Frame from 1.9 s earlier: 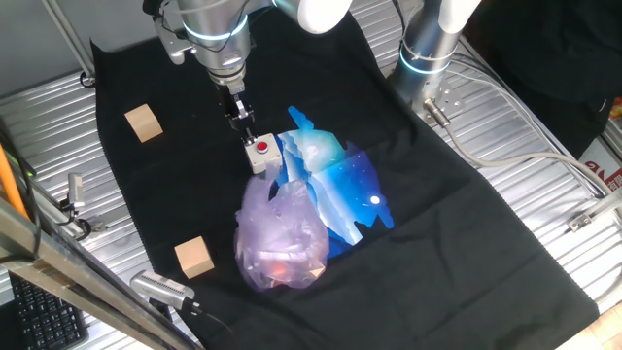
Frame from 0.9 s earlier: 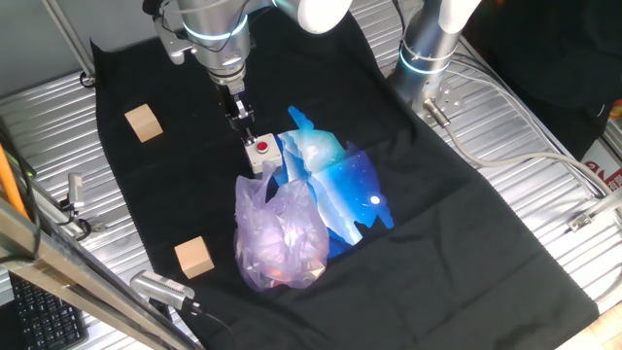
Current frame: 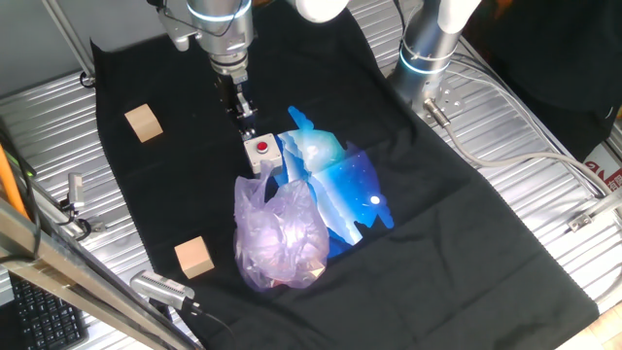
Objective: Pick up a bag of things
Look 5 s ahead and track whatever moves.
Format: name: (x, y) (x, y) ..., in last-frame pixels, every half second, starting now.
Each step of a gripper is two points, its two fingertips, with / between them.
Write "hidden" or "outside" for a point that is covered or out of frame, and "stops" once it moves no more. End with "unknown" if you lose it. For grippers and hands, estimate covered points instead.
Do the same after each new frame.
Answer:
gripper: (246, 139)/(233, 120) (240, 134)/(237, 129) (240, 132)/(240, 132) (241, 130)/(241, 130) (234, 133)/(234, 133) (231, 141)/(231, 141) (221, 166)/(221, 166) (232, 179)/(232, 179) (229, 192)/(229, 192) (233, 202)/(233, 202) (238, 203)/(238, 203)

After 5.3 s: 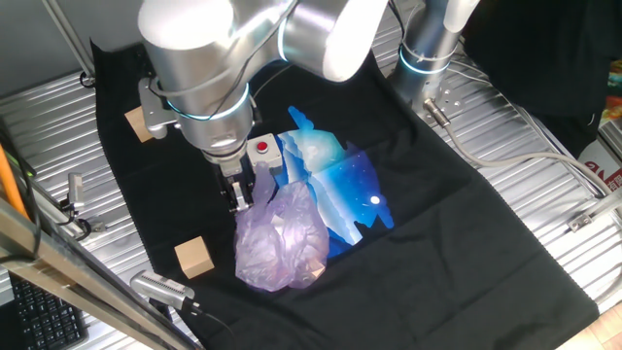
gripper: (241, 205)/(241, 205) (242, 202)/(242, 202) (242, 202)/(242, 202) (242, 202)/(242, 202) (242, 202)/(242, 202) (242, 203)/(242, 203) (245, 209)/(245, 209) (251, 214)/(251, 214) (259, 213)/(258, 211) (266, 217)/(256, 200) (274, 225)/(250, 184)

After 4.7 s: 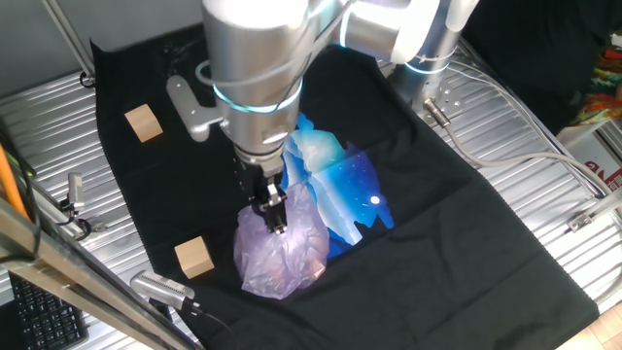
purple plastic bag of items: (282, 241) (282, 241) (282, 244) (281, 247) (281, 251) (281, 251) (282, 251) (282, 251) (282, 251) (282, 253) (282, 256)
gripper: (269, 225)/(251, 193) (274, 228)/(250, 185) (279, 231)/(256, 190) (280, 234)/(258, 192) (284, 242)/(262, 199) (284, 242)/(262, 199) (288, 240)/(260, 199) (289, 239)/(257, 202) (288, 240)/(259, 200) (287, 241)/(258, 201) (284, 261)/(257, 219)

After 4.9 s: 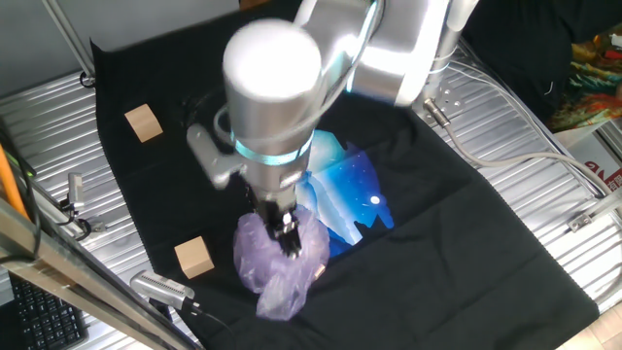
gripper: (286, 254)/(259, 213) (290, 260)/(263, 220) (289, 263)/(261, 225) (285, 260)/(256, 224) (282, 253)/(252, 220) (280, 253)/(250, 220) (286, 257)/(257, 224) (287, 256)/(258, 223) (289, 257)/(261, 223) (289, 254)/(267, 226) (287, 253)/(268, 228)

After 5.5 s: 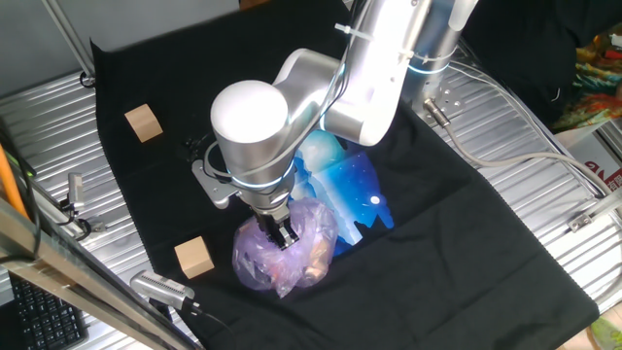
gripper: (282, 247)/(273, 236) (278, 242)/(278, 241) (278, 242)/(278, 241) (278, 242)/(277, 241) (277, 241)/(277, 241) (274, 242)/(273, 241) (270, 238)/(269, 237) (264, 230)/(264, 229) (260, 226)/(260, 226) stops

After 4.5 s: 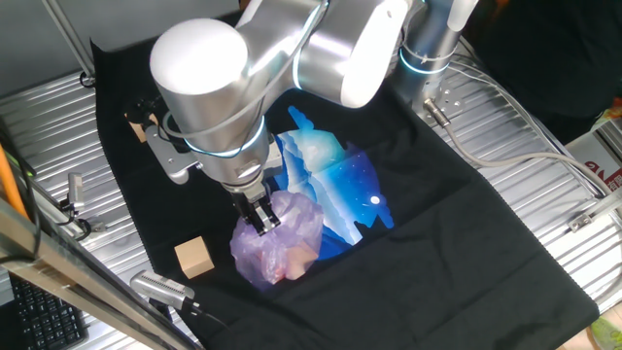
purple plastic bag of items: (276, 238) (278, 236) (279, 235) (277, 236) (274, 237) (273, 237) (275, 232) (276, 227) (279, 225) (286, 219) (286, 223)
gripper: (260, 225)/(259, 225) (261, 223)/(261, 223) (262, 220)/(262, 219) (260, 220)/(260, 220) (260, 216)/(259, 215) (258, 214)/(258, 213) (259, 207)/(258, 206) (261, 205)/(260, 204) (263, 203)/(263, 202) (268, 199)/(268, 199) (268, 199)/(268, 199)

